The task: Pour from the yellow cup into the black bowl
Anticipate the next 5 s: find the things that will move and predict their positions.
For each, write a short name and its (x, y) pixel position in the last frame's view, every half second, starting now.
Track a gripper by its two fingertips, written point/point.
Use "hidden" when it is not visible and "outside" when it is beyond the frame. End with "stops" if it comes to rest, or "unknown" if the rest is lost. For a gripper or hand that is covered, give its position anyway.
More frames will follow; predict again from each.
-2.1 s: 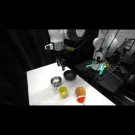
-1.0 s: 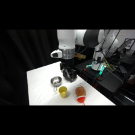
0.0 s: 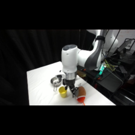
yellow cup: (63, 92) (63, 92) (62, 91) (62, 91) (61, 90) (61, 90) (61, 90) (62, 92) (62, 93) (63, 89) (63, 77)
gripper: (66, 90)/(74, 97) (66, 93)/(73, 100) (63, 93)/(70, 101) (60, 87)/(65, 95) (60, 86)/(65, 93) (60, 86)/(66, 93) (62, 88)/(67, 95) (64, 93)/(67, 97) (64, 95)/(65, 96) (66, 91)/(66, 92) (65, 79)/(66, 80)

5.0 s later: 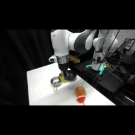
yellow cup: (63, 77) (68, 72) (71, 69) (70, 67) (69, 68) (67, 69) (67, 71) (65, 73) (62, 83) (61, 90) (63, 95)
gripper: (65, 79)/(66, 80) (69, 73)/(70, 73) (72, 69)/(73, 69) (71, 66)/(72, 65) (70, 67)/(70, 67) (68, 69)/(68, 68) (67, 67)/(67, 68) (68, 75)/(69, 75) (63, 86)/(63, 86) (64, 94)/(65, 95) (65, 98)/(66, 99)

